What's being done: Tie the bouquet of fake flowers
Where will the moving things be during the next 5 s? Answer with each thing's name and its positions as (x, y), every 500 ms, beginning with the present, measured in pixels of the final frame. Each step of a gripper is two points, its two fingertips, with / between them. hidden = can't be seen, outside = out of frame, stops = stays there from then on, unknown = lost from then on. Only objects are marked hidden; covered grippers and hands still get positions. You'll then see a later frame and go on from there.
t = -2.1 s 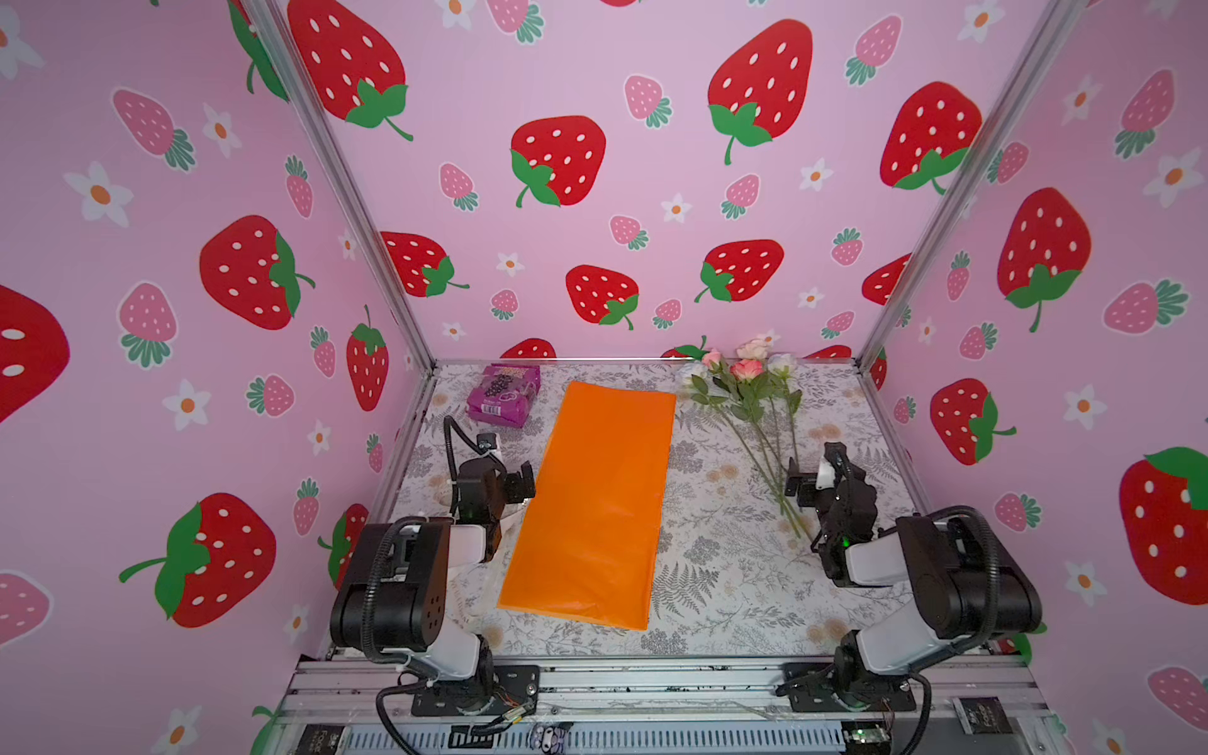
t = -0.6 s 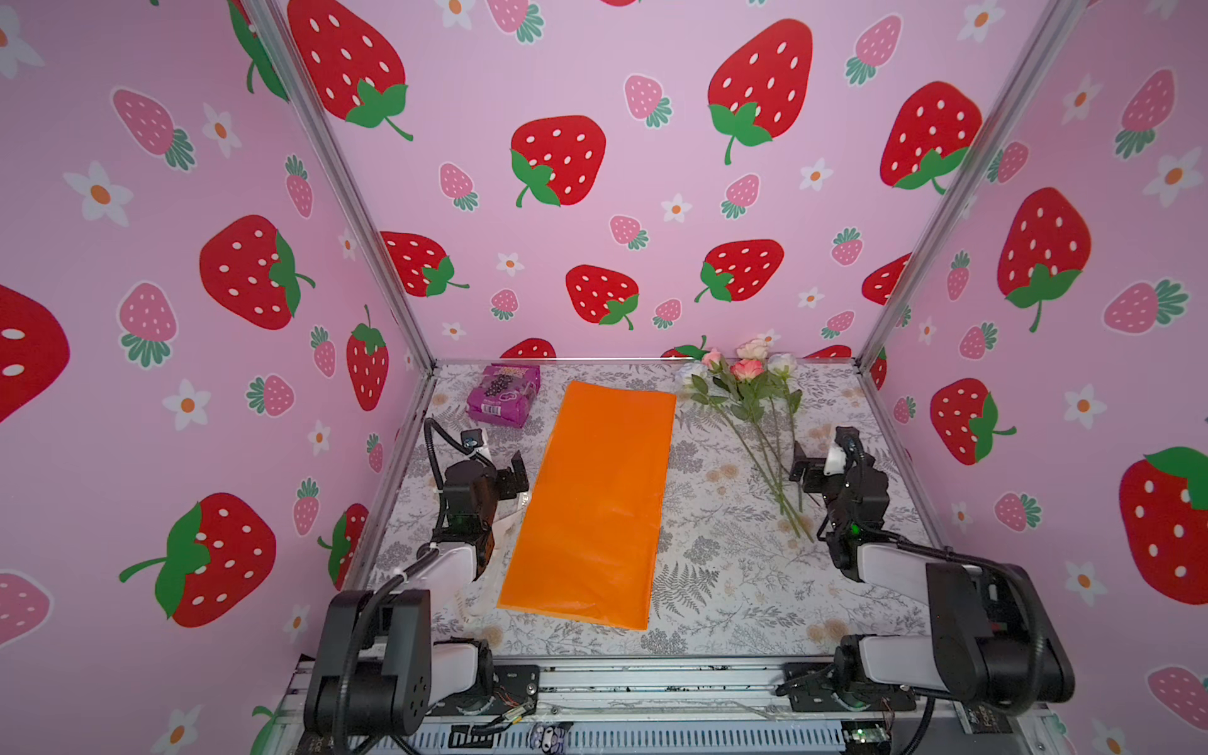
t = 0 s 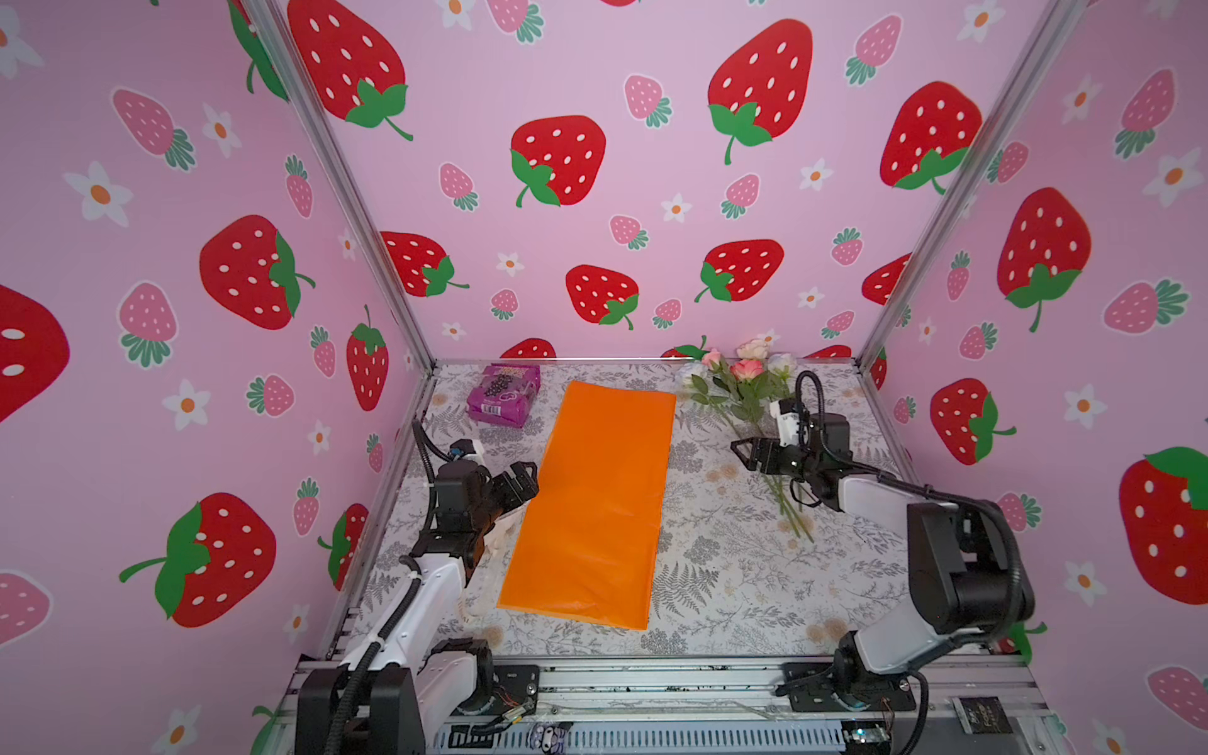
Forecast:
orange wrapping paper: (597, 502) (597, 502) (638, 489) (654, 495) (659, 496) stops
cream fake rose: (768, 415) (768, 415) (798, 413) stops
pink fake rose: (768, 436) (768, 436) (802, 432) stops
small pink flower sprig: (734, 415) (734, 415) (770, 415) stops
robot's left gripper: (498, 484)/(533, 466) (544, 519)/(582, 507) (606, 519)/(642, 513) (623, 522)/(661, 512) (592, 546)/(625, 531) (599, 541)/(627, 529) (613, 534)/(637, 521) (628, 528)/(632, 524) (636, 499)/(636, 499) (638, 492)/(638, 492) (629, 496)/(640, 489)
robot's right gripper: (733, 443)/(756, 448) (724, 442)/(748, 450) (763, 437)/(787, 450) (724, 476)/(739, 481) (714, 491)/(725, 493) (715, 497)/(724, 499) (711, 496)/(718, 498) (710, 496)/(718, 497) (714, 473)/(729, 465) (660, 584)/(669, 548) (683, 520)/(684, 520)

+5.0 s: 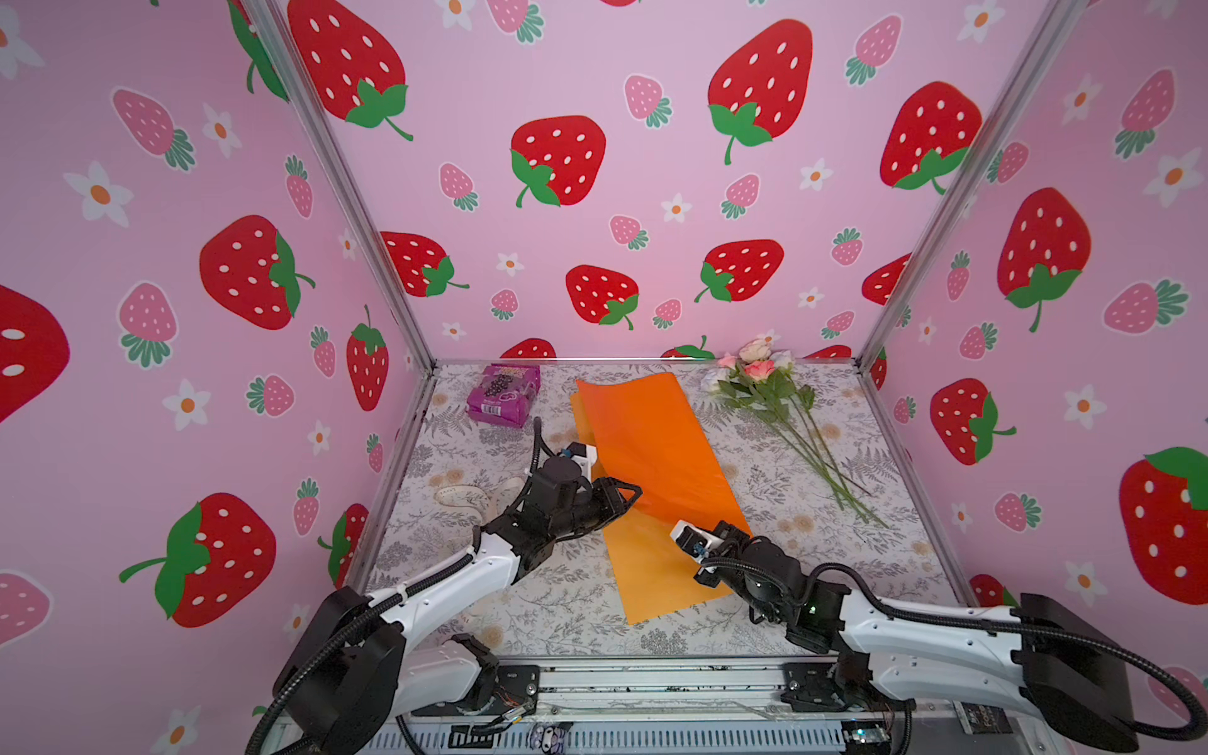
orange wrapping paper: (664, 495) (663, 504) (673, 499) (690, 492) (681, 506) (651, 504) (638, 502) stops
robot's left gripper: (631, 496)/(640, 490) (604, 494)/(632, 486) (631, 498)/(653, 494) (633, 515)/(650, 510) (621, 551)/(637, 546) (580, 566)/(600, 557) (582, 535)/(606, 526) (593, 518)/(613, 508) (585, 524)/(607, 512) (587, 513)/(610, 502) (591, 530)/(611, 519)
robot's right gripper: (681, 521)/(682, 521) (722, 484)/(722, 484) (754, 471)/(754, 471) (803, 473)/(803, 473) (797, 477)/(797, 477) (791, 488)/(791, 488) (779, 472)/(779, 472) (776, 460)/(776, 460) (773, 457)/(786, 466) (719, 479)/(728, 481) (700, 538)/(708, 540)

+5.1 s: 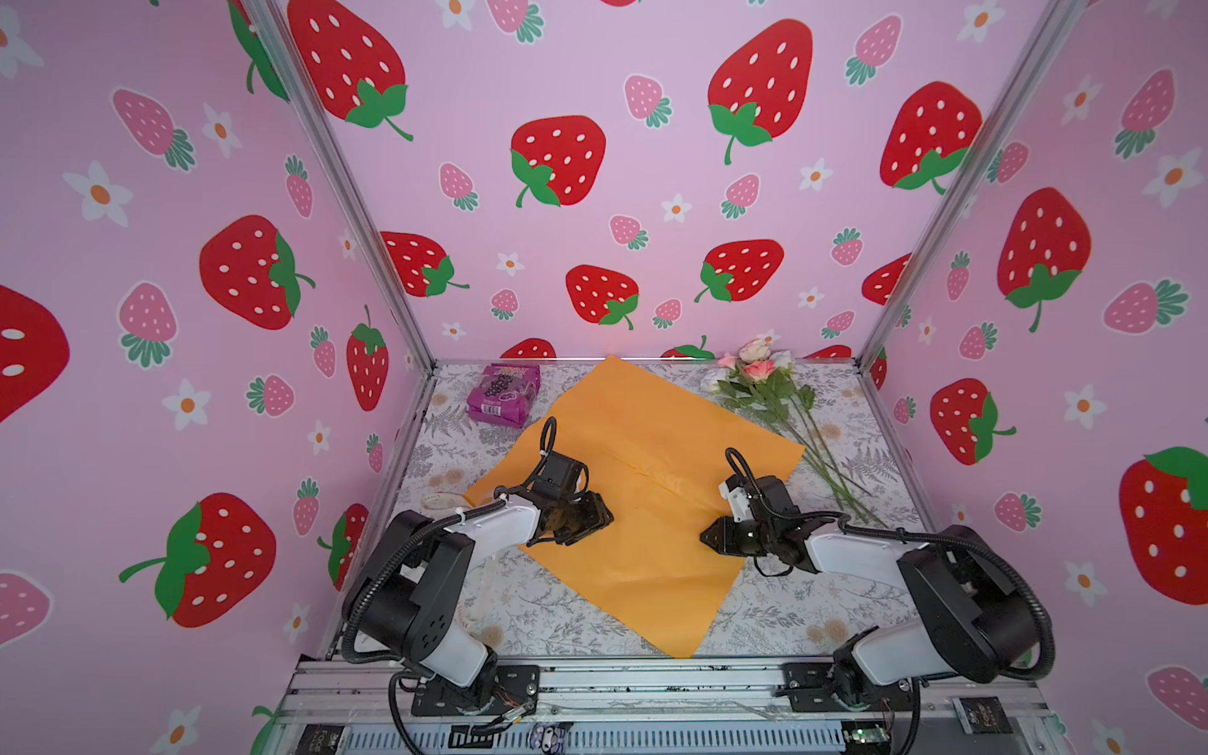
robot's left gripper: (592, 528)/(612, 518) (594, 518)/(613, 507) (588, 530)/(609, 518) (592, 533)/(614, 521) (594, 531)/(615, 519) (598, 518)/(619, 506) (598, 523)/(619, 511) (602, 526)/(622, 515) (602, 518)/(622, 508) (606, 507)/(627, 496) (602, 494)/(623, 484)
robot's right gripper: (702, 537)/(709, 539) (703, 521)/(708, 523) (714, 523)/(724, 526) (725, 573)/(739, 582) (719, 574)/(725, 582) (720, 566)/(720, 566) (739, 544)/(754, 557) (762, 487)/(780, 497) (816, 418)/(830, 423) (805, 418)/(811, 419) (811, 421)/(812, 421)

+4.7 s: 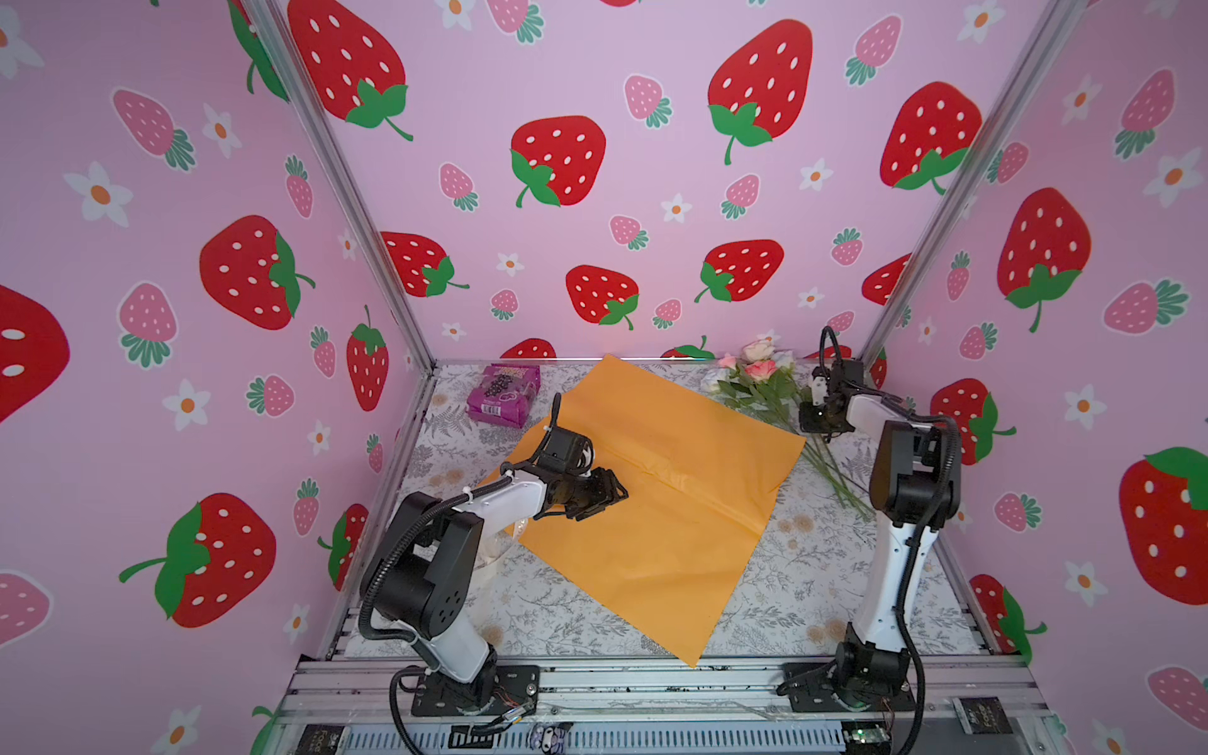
cream fake rose: (798, 413) (809, 387) (769, 351) (712, 364) (653, 411) (616, 441) stops
pink fake rose: (802, 432) (801, 439) (803, 445) (804, 447) (804, 447) (804, 447) (804, 447) (804, 447) (803, 447) (803, 447) (778, 449)
robot's left gripper: (606, 504)/(627, 494) (588, 481)/(611, 471) (543, 481)/(568, 467) (522, 493)/(545, 475) (520, 498)/(544, 479) (521, 500)/(544, 482) (531, 499)/(553, 481) (594, 490)/(622, 475) (633, 487)/(663, 477) stops
robot's right gripper: (804, 422)/(808, 423) (826, 404)/(827, 404) (814, 359)/(816, 359) (657, 423)/(658, 423) (622, 446)/(623, 447) (619, 456)/(623, 458) (625, 440)/(636, 444) (790, 403)/(801, 407) (793, 415)/(802, 417) (779, 412)/(787, 415) (790, 404)/(792, 404)

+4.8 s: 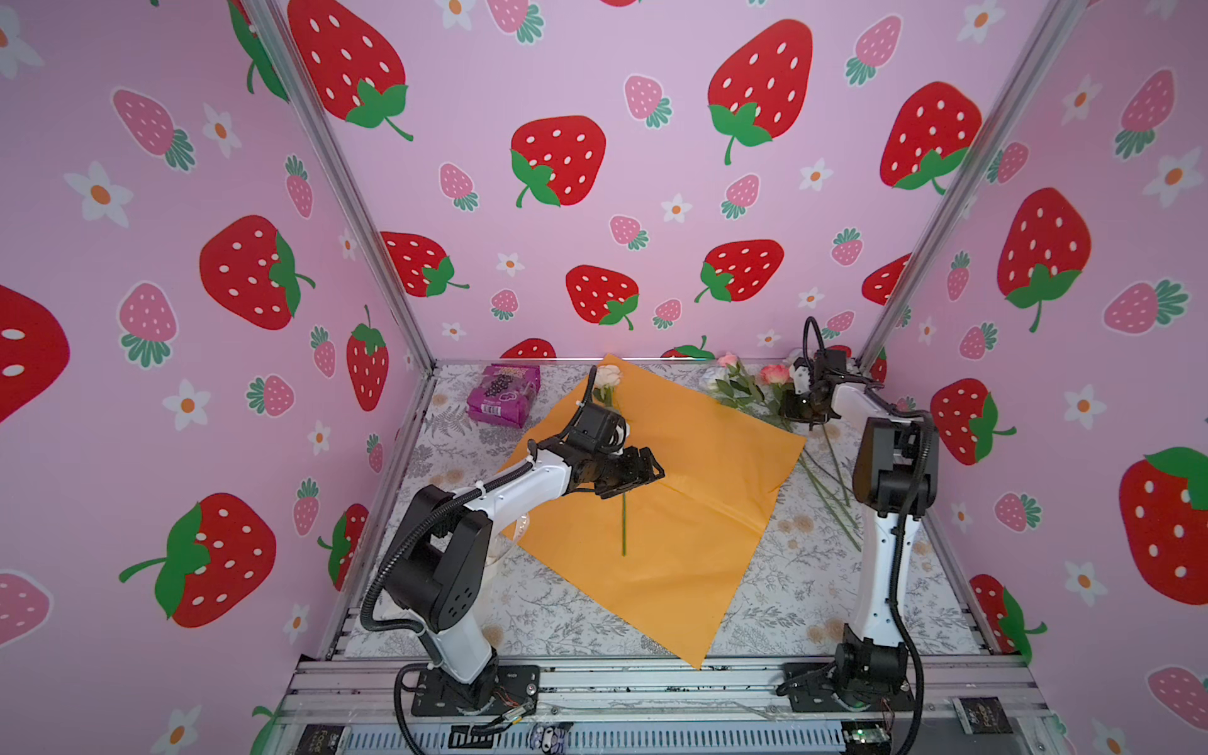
pink fake rose: (802, 447) (741, 452) (680, 456) (662, 453) (655, 448) stops
robot's left gripper: (635, 484)/(664, 473) (628, 480)/(659, 470) (542, 490)/(572, 469) (530, 498)/(557, 474) (536, 499)/(562, 476) (556, 504)/(583, 483) (598, 497)/(626, 482) (587, 491)/(616, 476) (577, 488)/(606, 471) stops
robot's right gripper: (780, 412)/(782, 413) (815, 362)/(818, 362) (678, 400)/(679, 400) (636, 404)/(637, 405) (625, 401)/(631, 405) (668, 386)/(680, 393) (705, 401)/(716, 405) (657, 426)/(669, 428) (654, 424)/(656, 424) stops

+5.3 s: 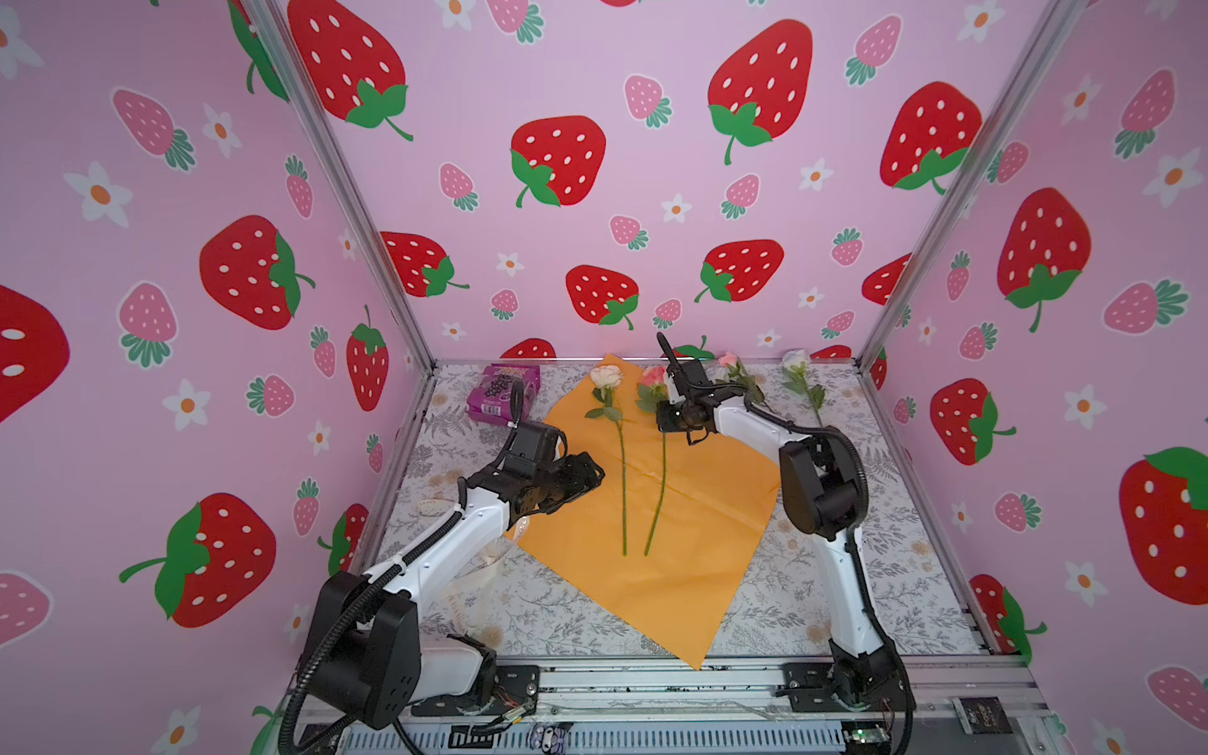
robot's left gripper: (573, 489)/(602, 472) (573, 492)/(602, 475) (573, 492)/(602, 475) (572, 494)/(601, 477) (572, 495)/(601, 478) (572, 495)/(601, 478) (572, 495)/(601, 478) (604, 495)/(634, 481) (675, 485)/(709, 479) (696, 479)/(735, 474) (696, 476)/(735, 472)
robot's right gripper: (656, 419)/(666, 419) (656, 428)/(661, 428) (650, 424)/(651, 424) (647, 419)/(654, 418) (644, 421)/(650, 421) (641, 422)/(642, 422) (631, 424)/(638, 425) (742, 382)/(755, 385) (819, 424)/(833, 428) (818, 419)/(829, 421) (825, 419)/(826, 419)

